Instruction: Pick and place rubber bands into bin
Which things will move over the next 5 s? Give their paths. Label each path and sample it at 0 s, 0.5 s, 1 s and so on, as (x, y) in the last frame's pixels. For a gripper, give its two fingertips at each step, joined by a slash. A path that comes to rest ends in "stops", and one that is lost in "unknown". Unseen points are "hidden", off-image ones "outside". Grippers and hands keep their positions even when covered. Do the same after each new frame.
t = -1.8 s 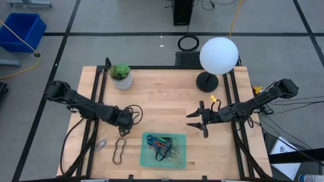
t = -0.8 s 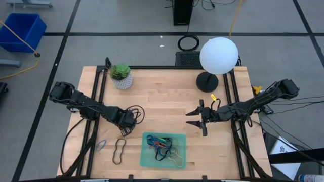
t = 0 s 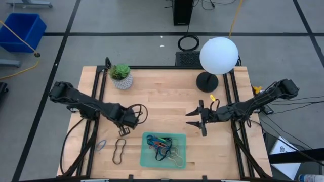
robot's left gripper: (122, 121)/(122, 122) (140, 123)/(140, 123) (156, 142)/(156, 142) (159, 148)/(159, 148) (159, 148)/(159, 148) (156, 143)/(155, 148) (145, 137)/(146, 146) (126, 138)/(128, 147) (116, 134)/(119, 141) (118, 138)/(121, 145) (119, 138)/(121, 145)

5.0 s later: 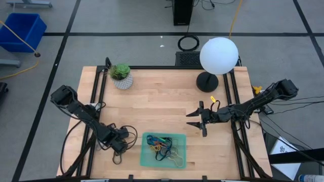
large black rubber band: (119, 151) (119, 151) (119, 152) (119, 153) (130, 149) (146, 143) (153, 142) hidden hidden hidden (155, 154)
robot's left gripper: (119, 138)/(121, 145) (120, 136)/(120, 144) (121, 139)/(121, 143) (123, 142)/(123, 142) (132, 142)/(132, 142) (147, 138)/(147, 139) (156, 140)/(156, 140) (161, 145)/(161, 145) (161, 144)/(161, 144) (161, 144)/(161, 145) (160, 146)/(160, 148)

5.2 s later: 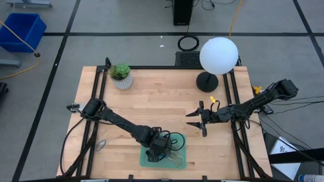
robot's left gripper: (160, 144)/(160, 149) (157, 140)/(156, 148) (132, 131)/(134, 140) (112, 136)/(115, 143) (107, 141)/(110, 148) (103, 138)/(107, 144) (102, 141)/(106, 147) (103, 142)/(106, 148) (103, 141)/(106, 147) (104, 143)/(105, 145) (104, 145)/(104, 145)

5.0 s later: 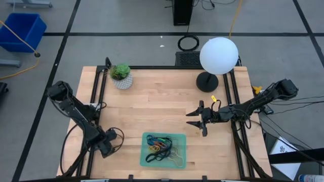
light blue rubber band: hidden hidden (144, 146) hidden hidden hidden hidden hidden (154, 147) stops
robot's left gripper: (104, 145)/(104, 145) (119, 158)/(119, 158) (146, 152)/(146, 152) (155, 149)/(155, 149) (155, 151)/(155, 151) (155, 149)/(155, 151) (157, 144)/(155, 152) (154, 137)/(153, 146) (142, 122)/(140, 131) (129, 109)/(128, 118) (125, 102)/(125, 110)
robot's right gripper: (186, 122)/(186, 116) (186, 122)/(186, 116) (186, 122)/(186, 116) (187, 123)/(186, 117) (187, 123)/(187, 117) (187, 123)/(187, 117) (187, 122)/(187, 116) (187, 121)/(187, 115) (196, 120)/(195, 114) (202, 116)/(201, 110) (205, 107)/(205, 101)

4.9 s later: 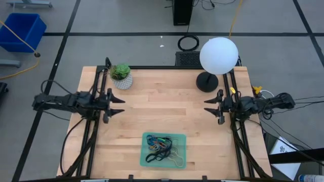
robot's left gripper: (126, 102)/(125, 110) (125, 97)/(125, 104) (127, 100)/(127, 107) (130, 102)/(130, 109) (129, 97)/(130, 103) (128, 95)/(130, 101) stops
robot's right gripper: (204, 109)/(204, 103) (206, 104)/(207, 98) (204, 106)/(204, 100) (203, 107)/(203, 101) (203, 101)/(204, 96) (205, 94)/(208, 89) stops

